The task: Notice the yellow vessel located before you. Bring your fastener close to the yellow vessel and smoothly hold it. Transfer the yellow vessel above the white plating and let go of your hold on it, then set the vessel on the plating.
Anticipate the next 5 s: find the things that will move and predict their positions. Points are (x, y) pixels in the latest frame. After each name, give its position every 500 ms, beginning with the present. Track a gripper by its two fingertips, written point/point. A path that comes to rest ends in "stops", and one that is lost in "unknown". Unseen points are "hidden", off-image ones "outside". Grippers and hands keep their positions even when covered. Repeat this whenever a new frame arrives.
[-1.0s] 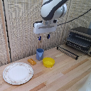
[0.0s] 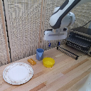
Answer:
yellow bowl: (49, 62) (49, 62) (49, 62) (49, 62) (50, 60) (50, 55) (49, 47) (42, 44) (32, 49) (20, 56) (17, 65)
gripper: (59, 44)/(51, 45) (60, 53)/(52, 53) (60, 60)/(52, 61) (60, 62)/(53, 63) (57, 62)/(56, 62) (58, 55)/(58, 55) (58, 45)/(57, 45) (50, 44)/(49, 44) (39, 48)/(39, 48) (27, 54)/(27, 54) (23, 64)/(23, 64)

